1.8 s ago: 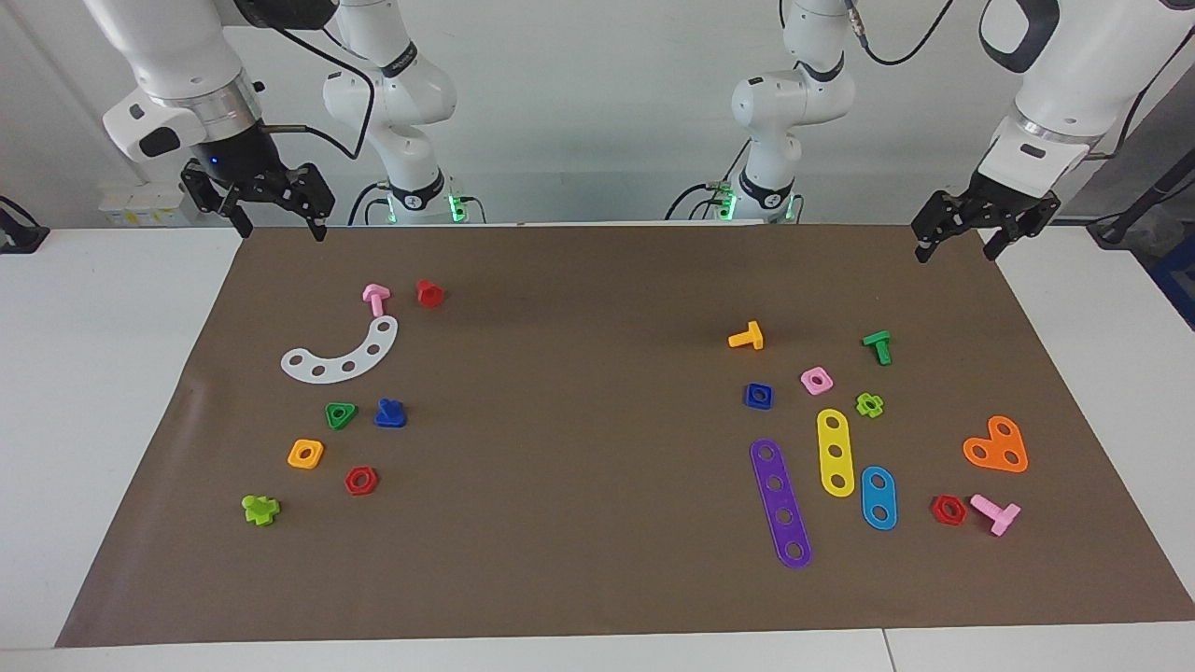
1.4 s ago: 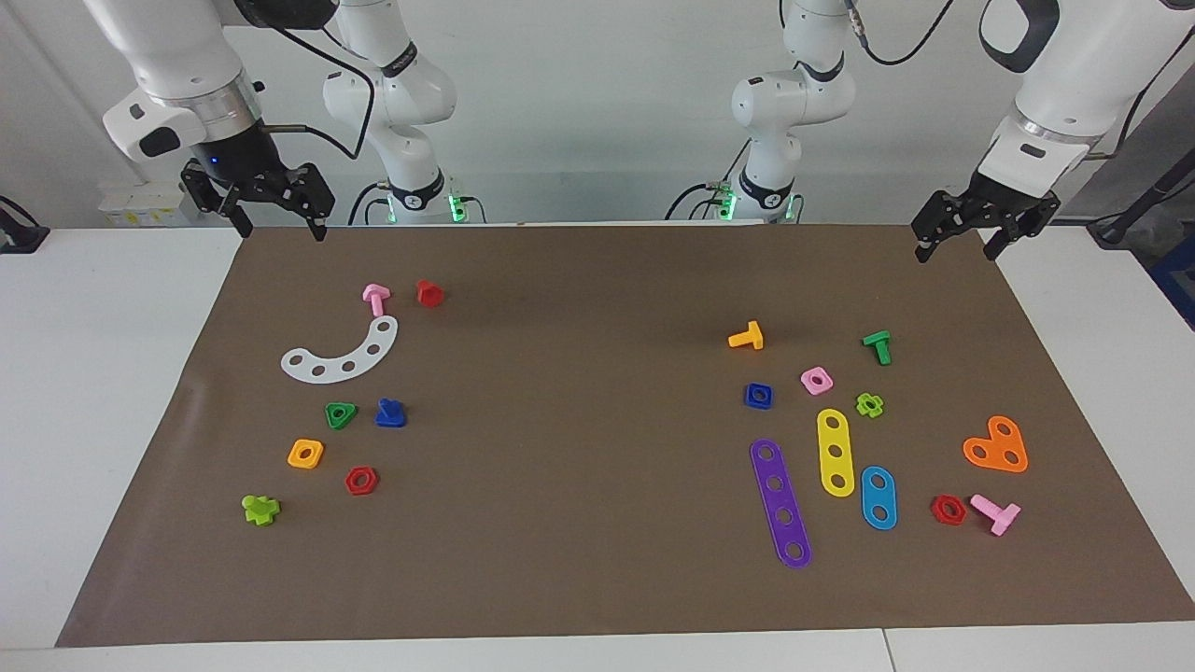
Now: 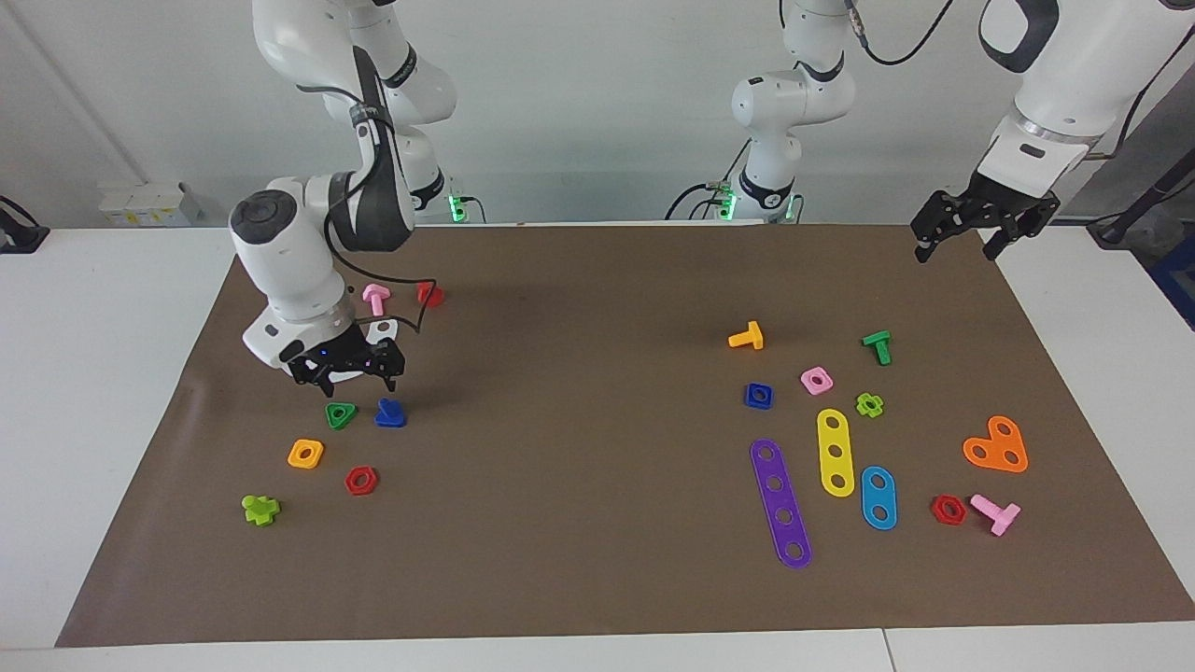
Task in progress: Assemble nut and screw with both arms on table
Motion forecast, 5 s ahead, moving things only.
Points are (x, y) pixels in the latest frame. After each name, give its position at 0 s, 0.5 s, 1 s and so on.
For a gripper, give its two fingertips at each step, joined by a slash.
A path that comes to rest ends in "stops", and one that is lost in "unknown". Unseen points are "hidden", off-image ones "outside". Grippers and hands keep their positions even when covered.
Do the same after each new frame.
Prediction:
blue triangular-head screw: (390, 414) (390, 414) (390, 414) (390, 414) (404, 401) (489, 381) (596, 368) (606, 381) stops
robot's left gripper: (926, 256)/(990, 253) (904, 257)/(969, 256) (807, 290)/(866, 291) (747, 364)/(802, 371) (743, 372)/(794, 387) (738, 383)/(784, 397) (737, 384)/(780, 398) (737, 385)/(777, 398) (738, 386)/(775, 398) (742, 389)/(770, 398) (741, 390)/(766, 397)
robot's right gripper: (331, 391)/(388, 386) (350, 409)/(405, 402) (363, 416)/(402, 410) (378, 416)/(393, 414) (386, 407)/(397, 406) (485, 373)/(497, 373) (590, 367)/(601, 367) (599, 383)/(609, 383) (599, 387)/(618, 388) (541, 361)/(596, 367) (428, 344)/(488, 352)

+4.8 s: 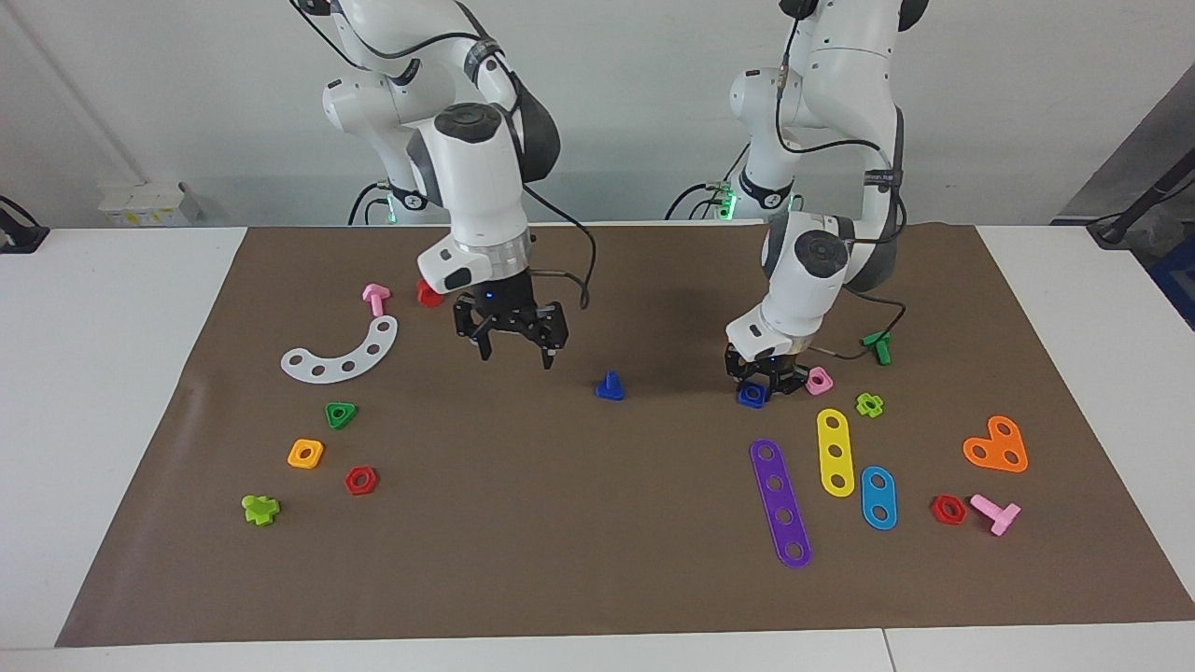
blue square nut: (751, 394) (731, 392) (711, 389) (677, 380) (634, 372) (616, 375) stops
robot's left gripper: (741, 389)/(765, 397) (739, 394)/(764, 400) (709, 390)/(735, 392) (660, 376)/(687, 376) (616, 369)/(642, 371) (598, 372)/(625, 374) stops
robot's right gripper: (491, 358)/(548, 366) (351, 295)/(416, 301) (246, 229)/(316, 238) (255, 236)/(323, 244) (256, 235)/(325, 242) (251, 235)/(320, 242) (252, 235)/(321, 242) (247, 236)/(315, 243) stops

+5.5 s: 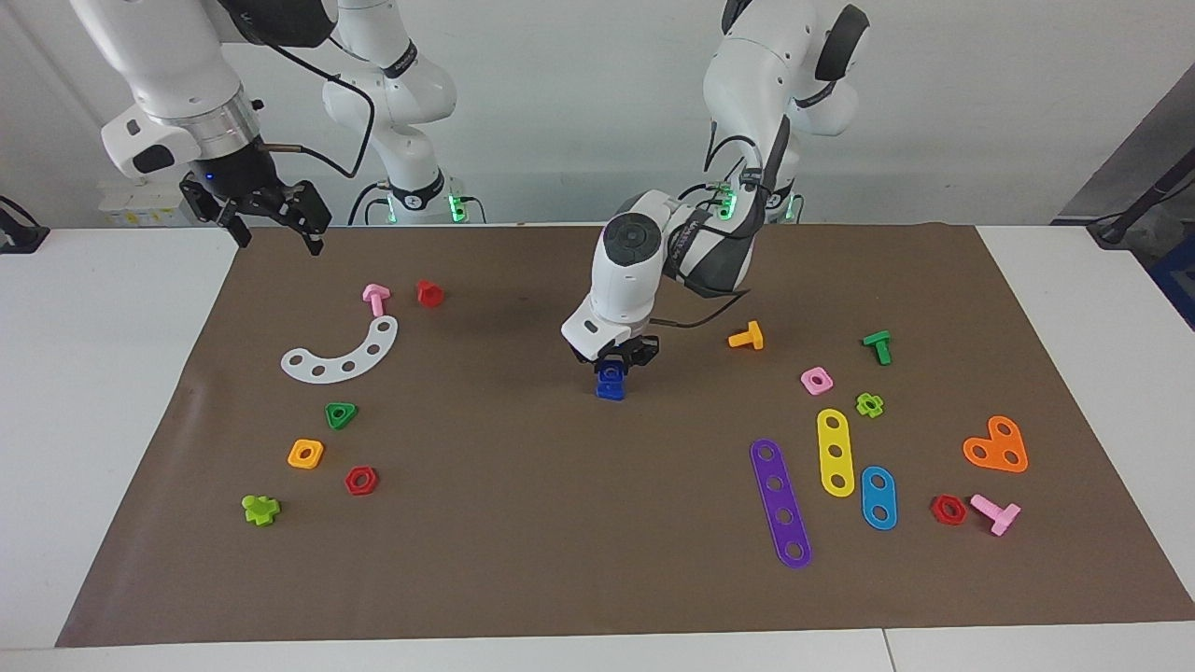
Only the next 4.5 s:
robot's left gripper: (597, 370)/(622, 371) (595, 375)/(621, 376) (590, 374)/(623, 376) (588, 373)/(624, 375) (642, 363)/(681, 362) (811, 321)/(858, 320) (878, 281)/(939, 277) (885, 257)/(948, 251) stops

